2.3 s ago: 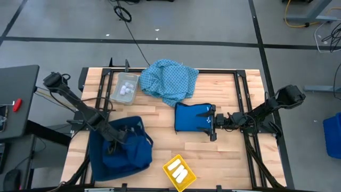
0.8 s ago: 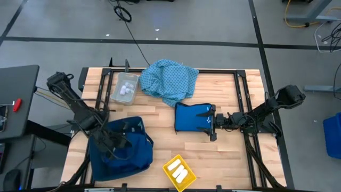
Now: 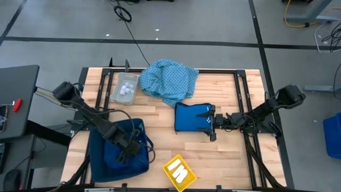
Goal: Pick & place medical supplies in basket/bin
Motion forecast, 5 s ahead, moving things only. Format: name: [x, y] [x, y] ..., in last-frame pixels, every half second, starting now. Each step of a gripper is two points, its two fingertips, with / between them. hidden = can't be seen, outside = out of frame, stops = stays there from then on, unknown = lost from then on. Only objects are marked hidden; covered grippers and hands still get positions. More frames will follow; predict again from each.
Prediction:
robot's left gripper: [136, 151]/[136, 151] [146, 148]/[146, 148] [144, 135]/[144, 135] [149, 107]/[151, 117] [160, 91]/[164, 103] [161, 81]/[166, 91] [161, 78]/[166, 86] [155, 66]/[162, 73] [154, 65]/[162, 71] [150, 67]/[158, 71] [153, 71]/[161, 75]
robot's right gripper: [196, 128]/[196, 116] [196, 128]/[196, 117] [196, 128]/[196, 117] [196, 128]/[196, 116] [200, 125]/[200, 113] [209, 120]/[209, 108] [209, 114]/[210, 102] stops

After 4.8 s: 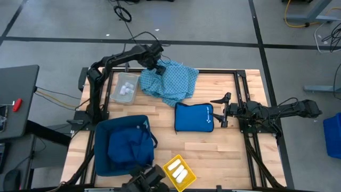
light blue patterned gown: [169, 81] [173, 84] [176, 86] [182, 86] [189, 85] [204, 84] [213, 83] [195, 80] [172, 83] [147, 106] [128, 125]
robot's left gripper: [152, 68]/[160, 73] [161, 77]/[168, 81] [167, 86]/[173, 91] [169, 84]/[171, 87] [184, 86]/[184, 86] [200, 82]/[200, 82] [207, 78]/[207, 79] [189, 76]/[189, 77] [159, 77]/[159, 77] [134, 91]/[134, 91] [115, 117]/[114, 117]

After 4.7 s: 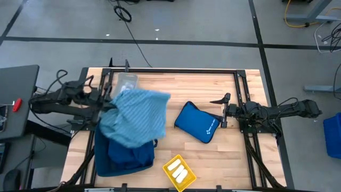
teal fabric basket: [124, 146] [124, 146] [124, 146] [125, 148] [127, 151] stops
light blue patterned gown: [135, 117] [123, 132] [122, 136] [125, 139] [127, 142] stops
robot's left gripper: [123, 104]/[123, 105] [113, 121]/[113, 121] [113, 130]/[113, 130] [122, 141]/[122, 142] [128, 140]/[128, 141] [125, 139]/[124, 144] [124, 138]/[121, 148] [135, 124]/[133, 135] [139, 141]/[134, 153] [145, 119]/[142, 130] [149, 97]/[149, 108]

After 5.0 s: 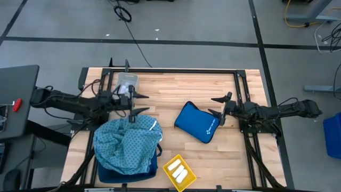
robot's left gripper: [149, 98]/[149, 109] [148, 95]/[148, 105] [140, 91]/[141, 100] [139, 90]/[139, 98] [137, 94]/[137, 103] [131, 92]/[132, 100] [131, 91]/[133, 99] [134, 98]/[135, 106] stops
robot's right gripper: [208, 109]/[211, 99] [208, 112]/[210, 101] [207, 113]/[209, 103] [208, 107]/[210, 97] [208, 107]/[210, 97] [208, 107]/[210, 97] [208, 106]/[210, 96] [208, 106]/[210, 96] [209, 104]/[212, 94] stops

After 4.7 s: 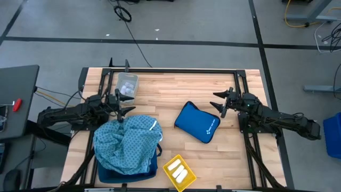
robot's right gripper: [210, 102]/[213, 94] [209, 105]/[212, 95] [209, 111]/[211, 101] stops

